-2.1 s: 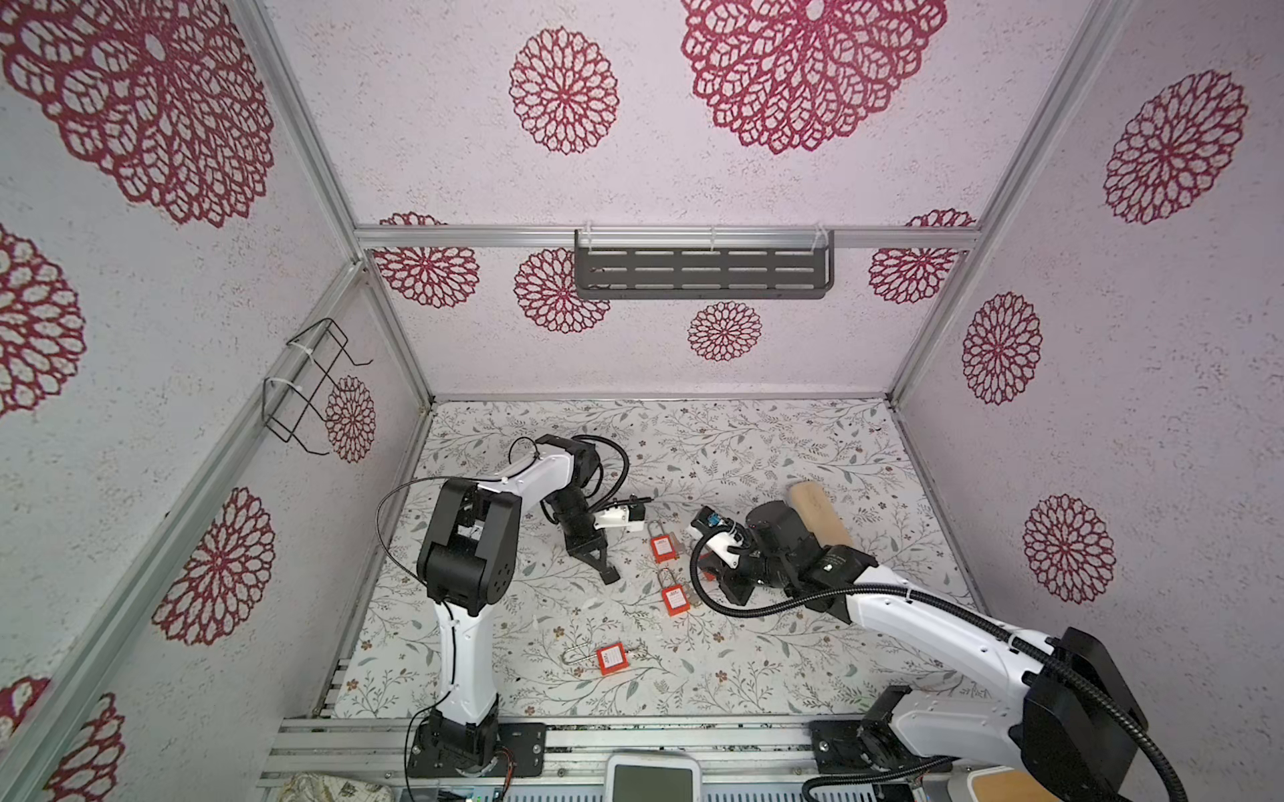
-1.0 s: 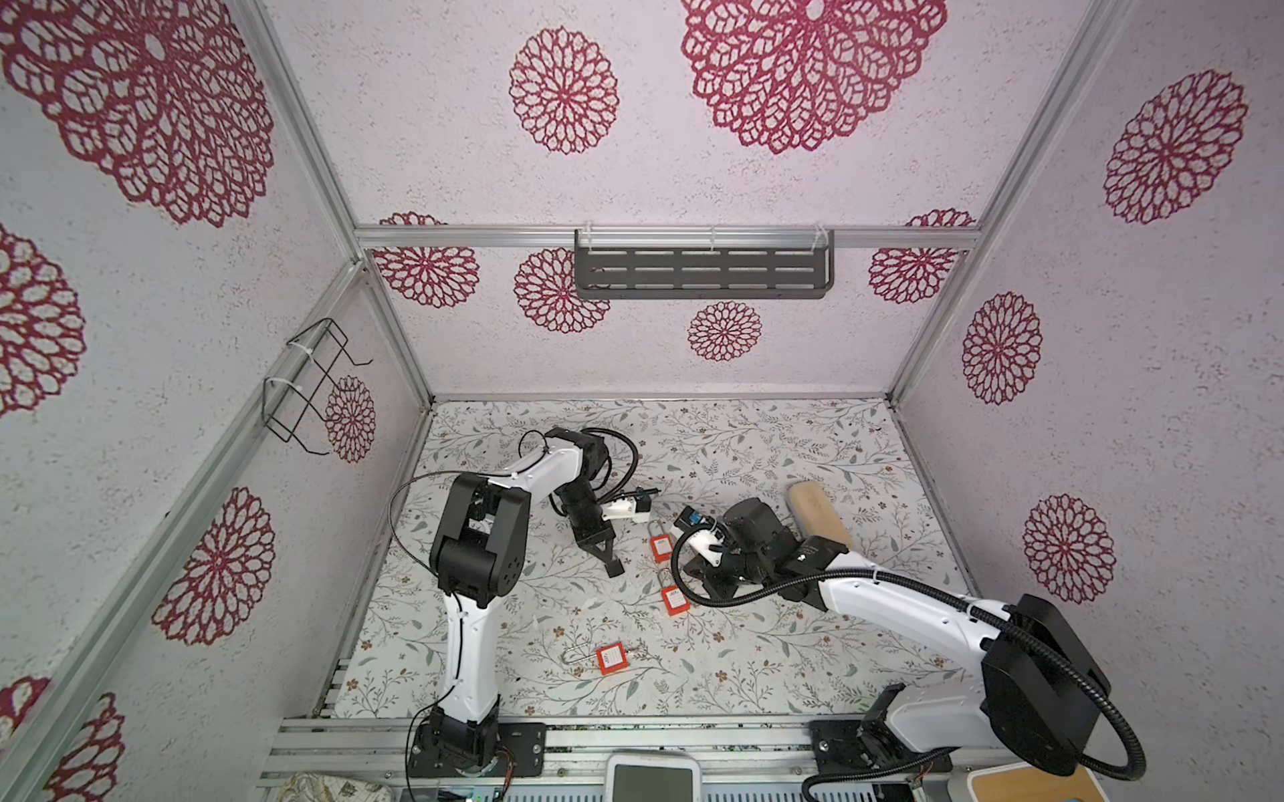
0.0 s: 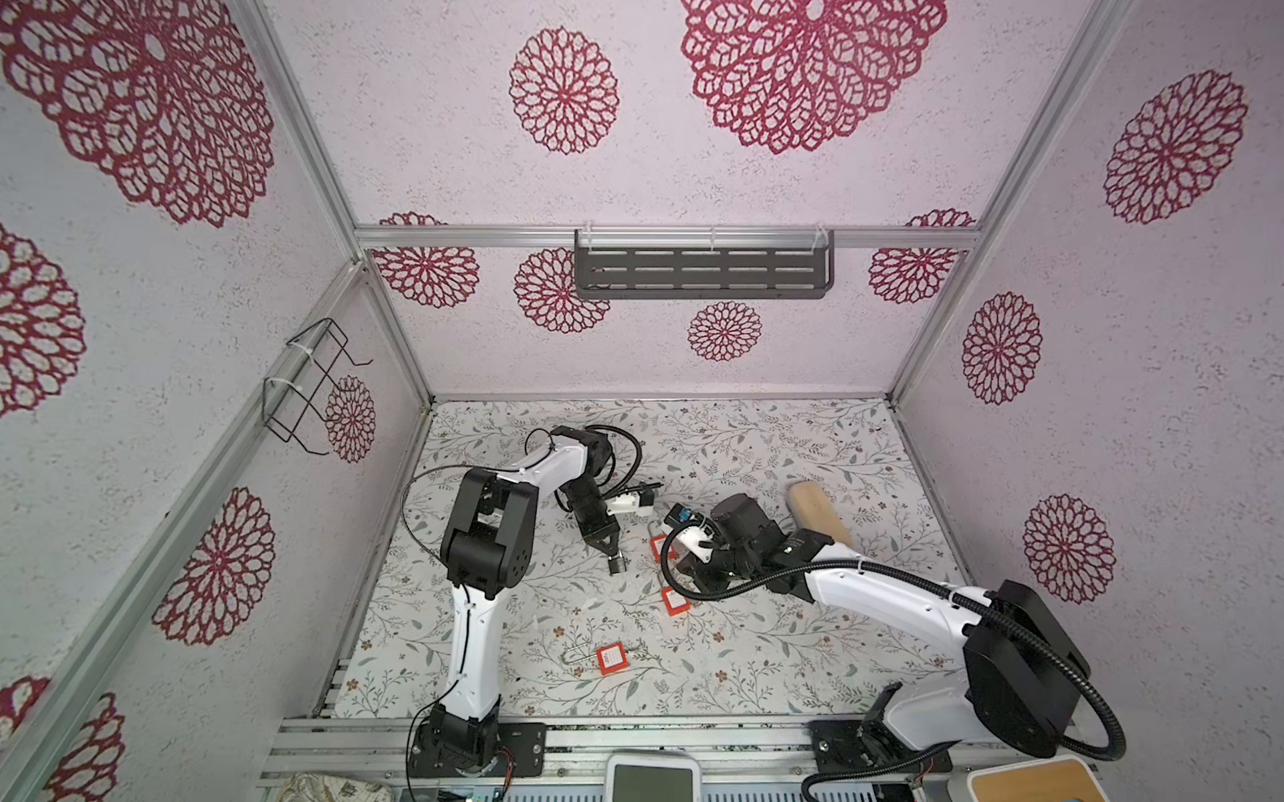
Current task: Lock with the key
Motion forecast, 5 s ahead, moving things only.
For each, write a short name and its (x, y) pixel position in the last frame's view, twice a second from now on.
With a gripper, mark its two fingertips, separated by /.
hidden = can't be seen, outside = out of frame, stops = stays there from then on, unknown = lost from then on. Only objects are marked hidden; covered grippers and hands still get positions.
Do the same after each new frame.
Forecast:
robot's left gripper: (612, 551)/(614, 555) (608, 534)/(621, 563) (588, 492)/(614, 527) (546, 485)/(592, 511) (506, 494)/(560, 505) (497, 496)/(552, 501) (496, 496)/(551, 501) (493, 490)/(550, 494) (507, 498)/(560, 500) stops
robot's right gripper: (679, 568)/(680, 568) (679, 570)/(680, 570) (673, 561)/(674, 560) (650, 556)/(651, 555) (640, 557)/(641, 556) (639, 555)/(640, 554) (638, 554)/(642, 551) (640, 553)/(649, 543) (638, 605)/(638, 578) (627, 662)/(617, 631) (626, 670)/(614, 638)

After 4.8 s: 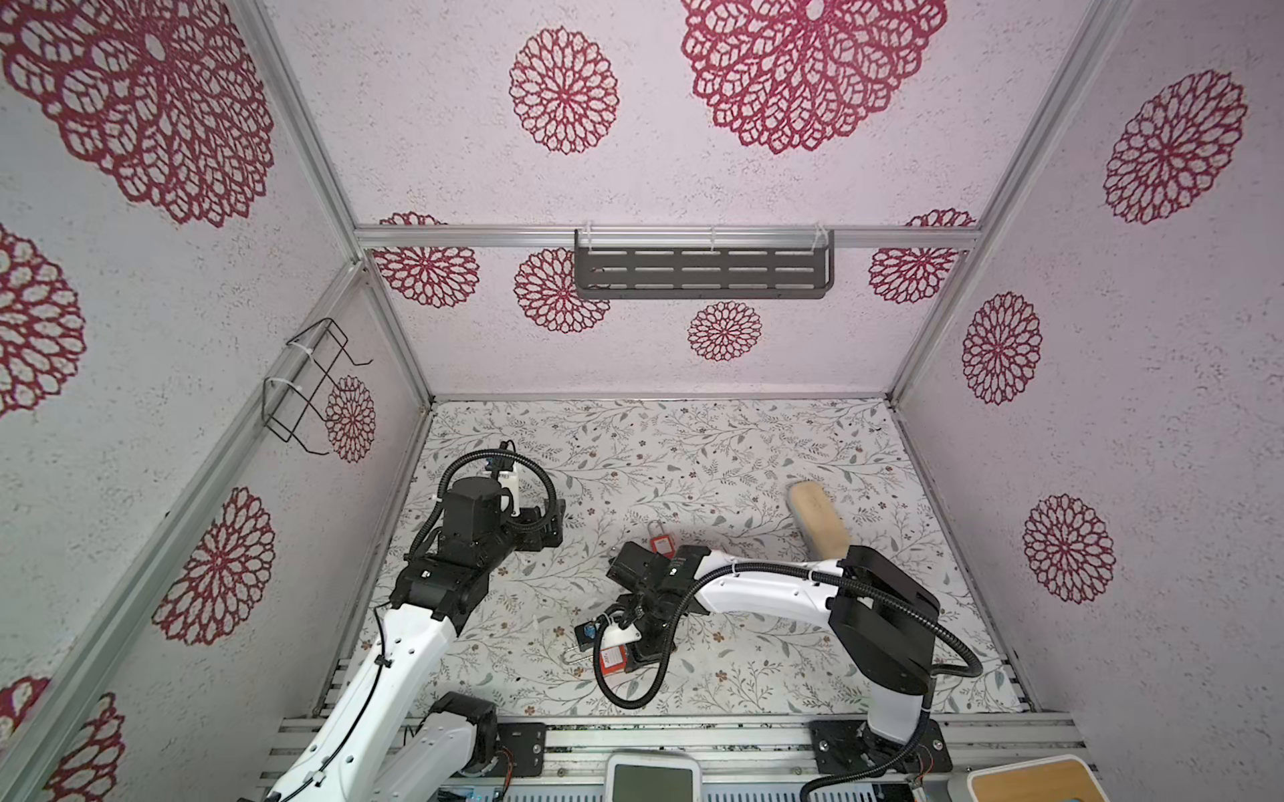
red padlock: (608, 658) (608, 658) (606, 658) (606, 657) (611, 643) (644, 597) (667, 563) stops
robot's left gripper: (510, 504)/(562, 504) (504, 504)/(556, 502) (503, 509)/(554, 506) (503, 511)/(554, 507) (505, 511)/(556, 508) (521, 491)/(570, 499) (596, 504)/(614, 532) (631, 526)/(638, 555) (634, 532)/(639, 552) (638, 539)/(640, 546) (641, 541)/(642, 543)
robot's right gripper: (629, 670)/(617, 637) (625, 673)/(613, 641) (622, 668)/(612, 640) (621, 664)/(613, 641) (621, 661)/(615, 640) (652, 588)/(651, 566) (690, 564)/(691, 542) stops

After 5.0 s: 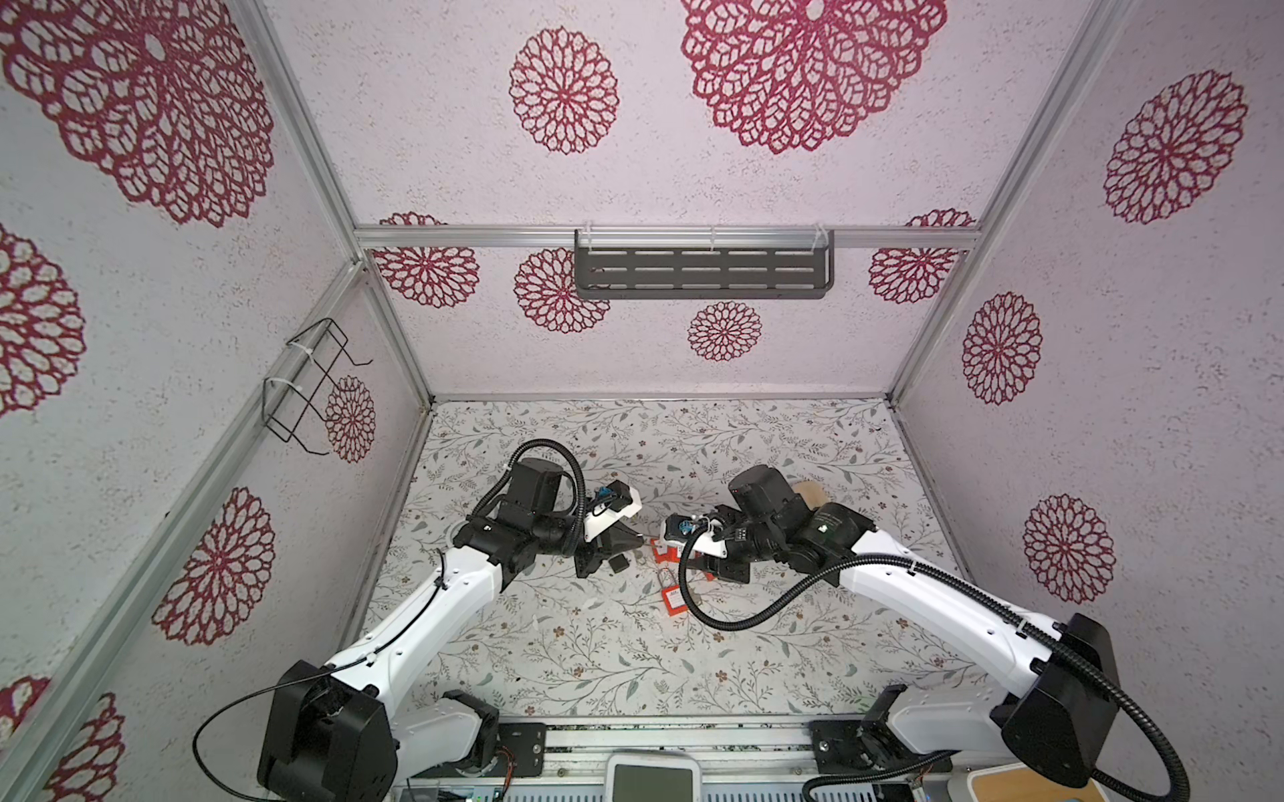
robot's left gripper: (641, 541)/(642, 543) (647, 546)/(648, 549) (654, 554)/(654, 557) (655, 557)/(655, 560) (655, 559)/(655, 561) (657, 562)/(658, 564) (661, 561)/(662, 563) (666, 554)/(666, 556) stops
robot's right gripper: (686, 562)/(688, 539) (690, 559)/(695, 519) (693, 567)/(694, 537) (692, 573)/(692, 550) (692, 571)/(692, 560) (693, 577)/(692, 565) (689, 572)/(688, 561) (691, 566)/(691, 555) (690, 560)/(689, 522) (724, 563)/(728, 531) (721, 570)/(724, 546)

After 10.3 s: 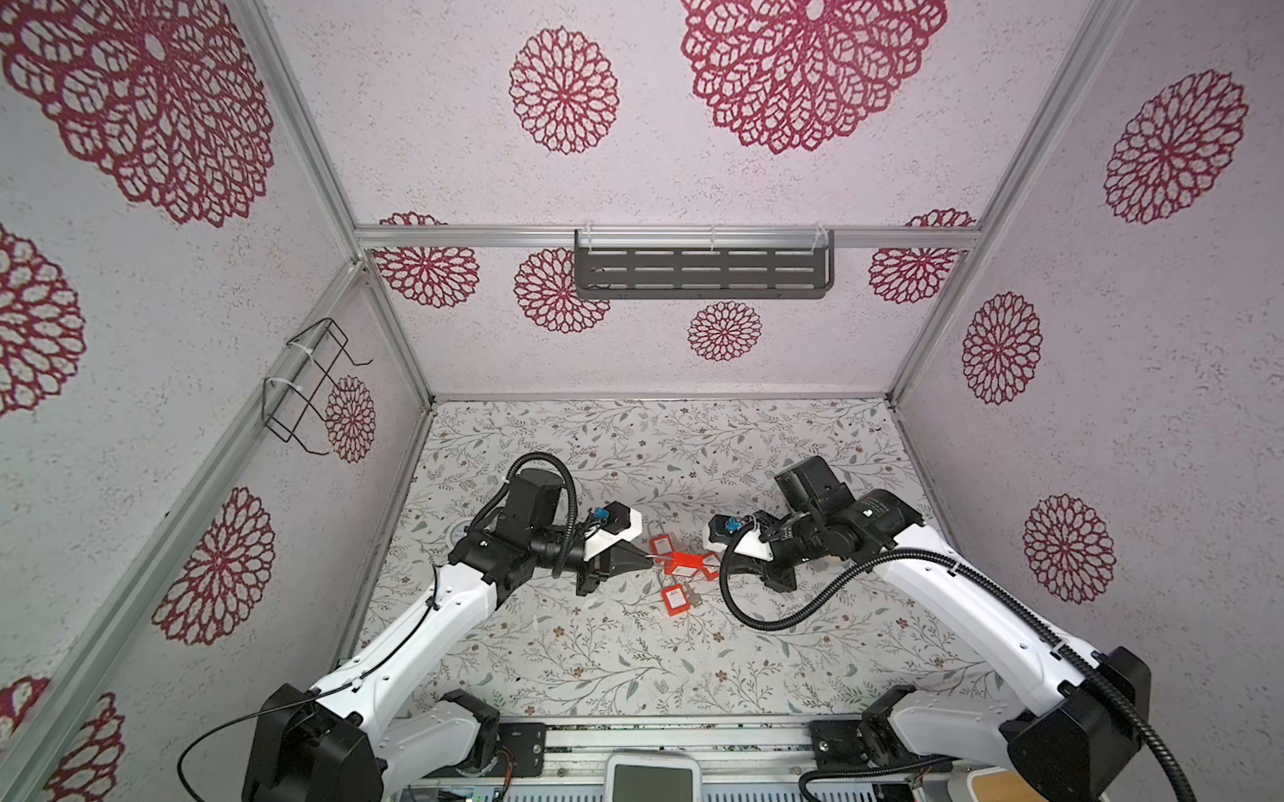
red padlock: (678, 563) (650, 585) (624, 612) stops
robot's left gripper: (650, 560)/(650, 563) (627, 580)/(627, 582) (608, 601)/(608, 603) (606, 611)/(606, 613) (607, 607)/(608, 608) (609, 595)/(610, 600) (615, 587)/(617, 594) (618, 576)/(622, 589) (597, 535)/(606, 553) (564, 532)/(582, 549) (545, 519)/(569, 535)
robot's right gripper: (725, 569)/(725, 568) (737, 566)/(737, 565) (723, 574)/(724, 573) (710, 581)/(710, 580) (704, 582)/(704, 582) (702, 583)/(702, 582) (701, 581)/(701, 581) (699, 590)/(699, 589) (677, 593)/(677, 592) (660, 606)/(661, 605) (652, 606)/(654, 604)

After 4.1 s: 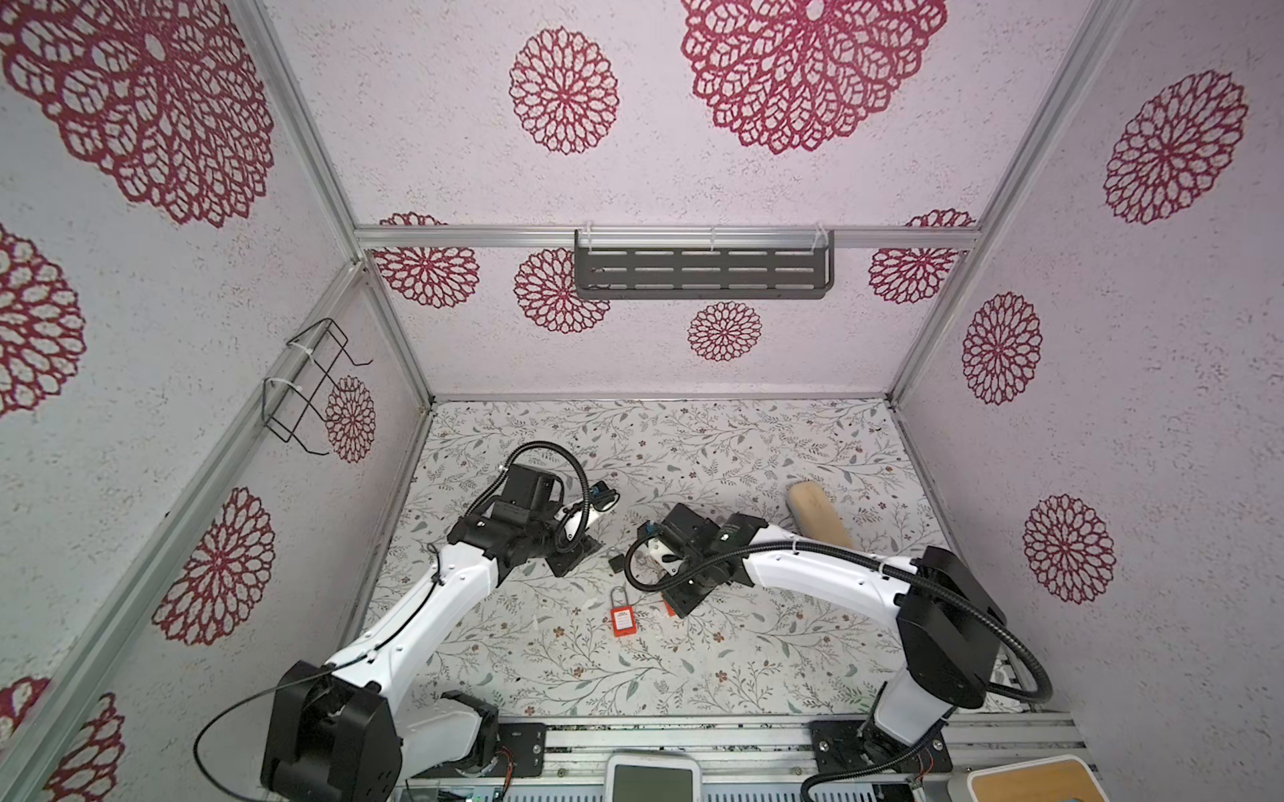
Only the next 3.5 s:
robot's left gripper: (585, 530)/(598, 548) (561, 529)/(580, 546) (543, 520)/(568, 536) (531, 512)/(564, 529) (499, 505)/(542, 513) (456, 518)/(506, 512) (456, 499)/(504, 495) (460, 493)/(508, 490)
robot's right gripper: (671, 596)/(672, 596) (657, 604)/(658, 604) (651, 606)/(654, 603) (639, 599)/(649, 588) (665, 555)/(683, 537) (825, 521)/(879, 523) (823, 515)/(874, 519) (829, 506)/(880, 512)

